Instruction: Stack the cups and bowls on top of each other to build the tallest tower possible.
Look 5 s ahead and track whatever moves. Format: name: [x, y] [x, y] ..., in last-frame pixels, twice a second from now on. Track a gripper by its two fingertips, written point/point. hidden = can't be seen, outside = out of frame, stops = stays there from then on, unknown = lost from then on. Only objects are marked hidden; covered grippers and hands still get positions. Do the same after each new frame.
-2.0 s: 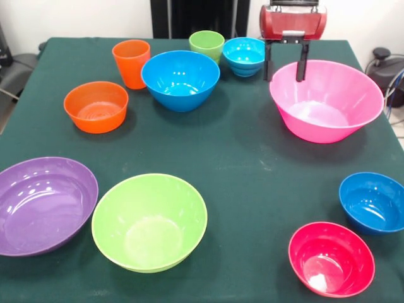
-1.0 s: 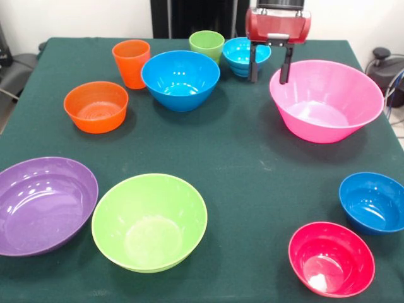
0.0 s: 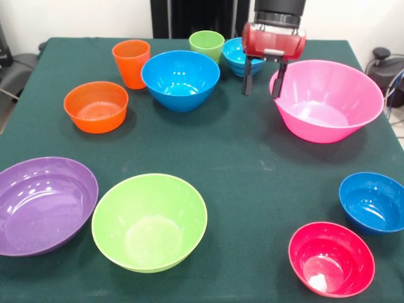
large pink bowl: [325, 100] [318, 93] stops
gripper: [274, 98]/[252, 96] [267, 114]/[245, 110] [271, 119]/[249, 115] [276, 124]/[251, 121] [293, 116]/[267, 113] [308, 105]/[281, 105] [322, 91]/[295, 92] [322, 81]/[296, 82] [313, 79]/[287, 80] [316, 77]/[290, 78] [318, 77]/[292, 79]

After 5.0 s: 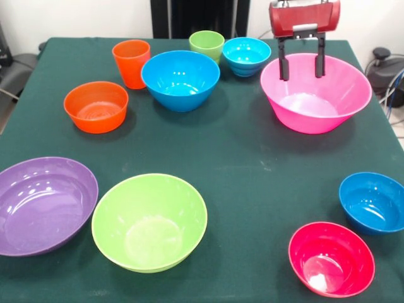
large pink bowl: [315, 93] [315, 93] [315, 93] [315, 93] [315, 93] [316, 93] [319, 94] [318, 97] [310, 93] [310, 96] [307, 116]
gripper: [318, 77]/[292, 79] [303, 79]/[277, 81] [301, 76]/[275, 78] [315, 73]/[290, 76] [293, 88]/[269, 91] [291, 98]/[269, 100] [299, 108]/[276, 111] [297, 116]/[273, 118] [294, 130]/[270, 132] [292, 142]/[269, 144] [283, 141]/[259, 142]

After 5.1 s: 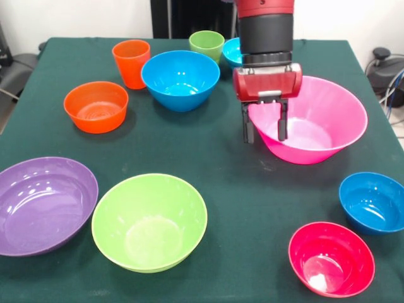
gripper: [281, 140]/[257, 142] [276, 126]/[249, 128] [286, 121]/[259, 124] [293, 118]/[266, 121] [264, 103]/[238, 106] [277, 93]/[254, 96] [289, 96]/[266, 99] [274, 103]/[252, 106] [258, 105]/[235, 108] [264, 109]/[242, 112] [265, 120]/[243, 123]

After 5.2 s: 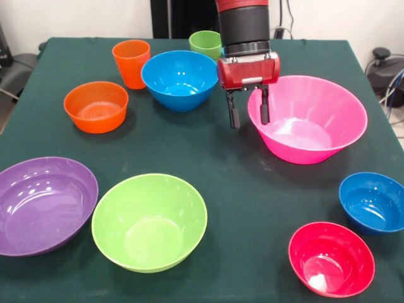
large pink bowl: [306, 119] [306, 119] [304, 119] [301, 119] [307, 131] [312, 138] [303, 139] [267, 131] [287, 99] [310, 97] [315, 103]
gripper: [264, 124]/[242, 127] [264, 132]/[241, 135] [265, 135]/[242, 138] [263, 136]/[240, 138] [259, 137]/[249, 139] [256, 138]/[254, 139] [253, 139]/[252, 139] [207, 96]/[207, 96] [233, 80]/[233, 80] [259, 89]/[259, 89] [266, 99]/[266, 99]

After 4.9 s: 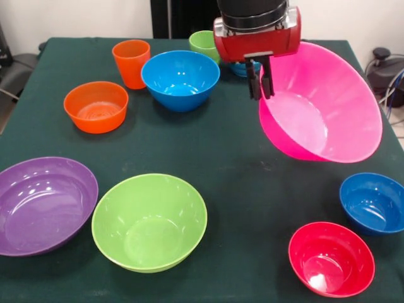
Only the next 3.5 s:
large pink bowl: [319, 103] [297, 102] [226, 93] [167, 92] [134, 92] [135, 102] [169, 102] [198, 89]
gripper: [266, 98]/[266, 98] [233, 93]/[233, 93] [155, 83]/[155, 83] [116, 74]/[116, 74] [95, 63]/[95, 63] [112, 67]/[112, 67] [176, 58]/[176, 58] [201, 27]/[201, 27]

